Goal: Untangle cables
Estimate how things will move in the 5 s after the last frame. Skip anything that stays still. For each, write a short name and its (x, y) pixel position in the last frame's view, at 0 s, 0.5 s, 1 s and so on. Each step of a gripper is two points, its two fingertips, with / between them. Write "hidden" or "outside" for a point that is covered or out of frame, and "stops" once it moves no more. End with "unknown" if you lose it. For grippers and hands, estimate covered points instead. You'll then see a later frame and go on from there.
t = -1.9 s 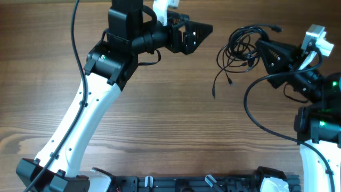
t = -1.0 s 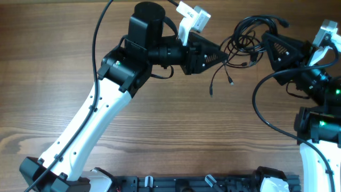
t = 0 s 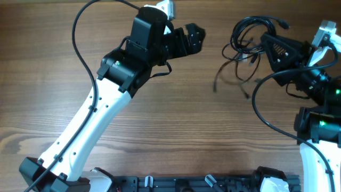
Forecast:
thin black cable: (245, 52) (242, 53) (239, 57) (230, 63) (222, 57) (224, 65) (226, 72) (224, 81) (210, 98) (204, 105) (204, 105)
long thin black cable: (241, 53) (238, 56) (236, 60) (227, 68) (220, 63) (221, 70) (223, 77) (221, 86) (208, 103) (203, 110) (203, 110)
thick black USB cable: (253, 36) (251, 36) (247, 41) (237, 49) (226, 44) (228, 53) (229, 63) (227, 74) (209, 90) (201, 96) (201, 96)
robot's left gripper: (178, 39)/(204, 33) (194, 27)/(217, 30) (216, 32)/(233, 51) (230, 47)/(233, 52) (218, 35)/(218, 35) (223, 44)/(223, 44) (227, 59)/(227, 59) (224, 58)/(224, 60) (218, 47)/(218, 49) (193, 44)/(209, 68) (188, 74)/(204, 90)
robot's right gripper: (263, 35)/(263, 35) (261, 35)/(261, 34) (256, 39)/(256, 38) (245, 50)/(245, 50) (245, 55)/(254, 36) (246, 48)/(258, 33) (244, 46)/(257, 35) (244, 49)/(256, 33) (243, 58)/(252, 34) (244, 47)/(254, 36) (252, 38)/(266, 41)

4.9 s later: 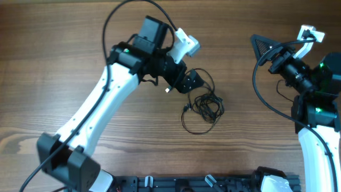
thin black cable: (204, 105) (204, 105) (204, 105) (204, 105) (206, 105) (198, 55) (207, 55) (211, 61) (218, 61) (215, 61) (200, 52)
long thin black cable: (203, 110) (203, 110) (203, 110) (203, 110) (205, 110) (197, 60) (205, 64) (207, 70) (214, 72) (210, 70) (197, 62)
thick black USB cable: (201, 96) (201, 96) (201, 96) (201, 96) (204, 97) (194, 52) (211, 44) (221, 46) (230, 42) (226, 41) (211, 34)
robot's left gripper: (186, 67)/(203, 84) (193, 93)/(198, 114) (195, 93)/(199, 112) (198, 93)/(201, 106) (204, 101)/(204, 101) (195, 43)/(195, 43) (211, 15)/(211, 15) (223, 20)/(223, 21) (229, 14)/(229, 14) (228, 9)/(228, 10) outside
robot's right gripper: (252, 37)/(265, 41) (251, 39)/(267, 41) (251, 39)/(267, 41) (251, 40)/(267, 41) (251, 40)/(267, 41) (243, 49)/(258, 45) (239, 56)/(255, 50) (239, 53)/(251, 48) (211, 60)/(222, 58) (218, 58)/(234, 64) (208, 73)/(217, 65)

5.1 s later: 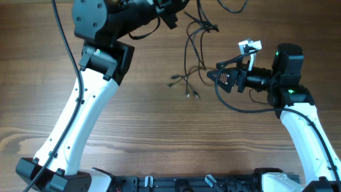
thin black cable: (195, 48) (195, 50) (193, 59) (191, 74) (191, 75) (193, 68) (197, 60) (195, 54) (181, 52) (159, 60) (137, 72)
long thin black cable: (193, 59) (194, 62) (192, 72) (190, 85) (189, 86) (190, 79) (194, 73) (193, 68) (184, 66) (175, 64) (163, 76)
thick black USB cable: (205, 32) (201, 34) (198, 42) (194, 54) (198, 54) (205, 46) (211, 43) (209, 44) (198, 50) (191, 57) (188, 63)
robot's left gripper: outside outside outside outside outside (176, 31)/(195, 48) (202, 41)/(218, 67) (210, 38)/(210, 38) outside outside outside
robot's right gripper: (208, 73)/(217, 65) (212, 64)/(227, 63) (213, 56)/(220, 32) (204, 56)/(204, 56) (205, 50)/(205, 50) (217, 23)/(217, 23) (222, 19)/(222, 19) (223, 19)/(223, 18) (221, 29)/(226, 31) (220, 43)/(229, 49) (219, 42)/(231, 48)

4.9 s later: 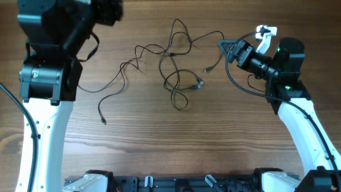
thin black cable: (137, 72) (137, 72) (137, 72) (137, 72) (139, 72) (141, 71) (169, 32) (173, 47) (179, 55) (179, 50) (155, 26)
long thin black cable: (163, 76) (163, 76) (163, 76) (163, 76) (163, 76) (164, 77) (175, 53) (179, 69) (183, 79) (180, 91) (180, 105)
thick black USB cable: (188, 63) (188, 63) (188, 63) (188, 63) (188, 63) (188, 63) (180, 54) (169, 68) (166, 76) (167, 77) (169, 77)
robot's left gripper: outside (118, 28)/(145, 28) (120, 52)/(144, 47) (129, 56)/(138, 53) (135, 56)/(142, 54) (143, 58)/(143, 58) outside outside outside outside outside
robot's right gripper: (219, 42)/(231, 49) (219, 42)/(231, 48) (218, 44)/(230, 52) (218, 44)/(230, 52) (218, 45)/(230, 53) (218, 46)/(230, 54) (214, 47)/(225, 47) (215, 44)/(217, 42) (194, 48)/(197, 59) (165, 64)/(175, 74) (179, 69)/(191, 83)

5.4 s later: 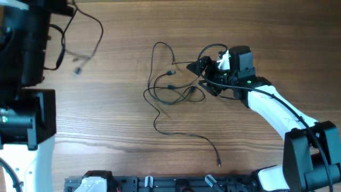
thin black cable: (83, 35) (47, 50) (17, 92) (45, 99) stops
long thin black cable: (178, 118) (178, 118) (178, 118) (178, 118) (178, 118) (179, 119) (180, 119) (176, 104) (161, 38) (161, 30) (147, 32)
thick black USB cable: (170, 76) (170, 76) (170, 76) (171, 76) (171, 76) (172, 76) (172, 76) (171, 73) (172, 64) (184, 63) (176, 63)
robot's left gripper: outside outside outside outside/(1, 54) (70, 55)/(92, 42) (130, 68)/(153, 66) (140, 94)/(163, 92) (156, 89)/(156, 89) outside outside outside
robot's right gripper: (188, 67)/(199, 82) (187, 67)/(199, 82) (187, 67)/(199, 82) (187, 67)/(199, 82) (201, 54)/(209, 69) (208, 52)/(214, 67) (208, 52)/(214, 67) (208, 52)/(214, 68) (208, 52)/(214, 68) (207, 55)/(214, 71) (207, 56)/(215, 72)

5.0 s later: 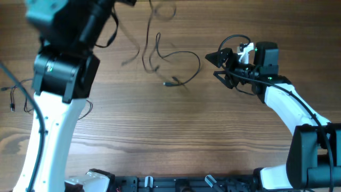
long thin black cable: (147, 32) (121, 33) (96, 35) (59, 39) (47, 17) (62, 23) (69, 31) (71, 35) stops
thick black USB cable: (176, 63) (170, 68) (164, 74) (164, 74) (164, 74) (164, 74) (164, 74) (164, 74) (158, 67) (149, 60) (141, 52)
robot's left gripper: outside outside outside outside outside outside (34, 19)/(54, 5) (96, 29)/(117, 22) (136, 61)/(159, 58) (139, 63)/(150, 61) (126, 29)/(126, 29)
robot's right gripper: (207, 56)/(215, 72) (207, 57)/(215, 72) (207, 57)/(215, 72) (207, 57)/(214, 73) (206, 59)/(214, 75) (206, 59)/(214, 75) (206, 60)/(214, 77) (206, 60)/(215, 76) (207, 61)/(216, 77) (207, 63)/(216, 78) (206, 65)/(216, 81)

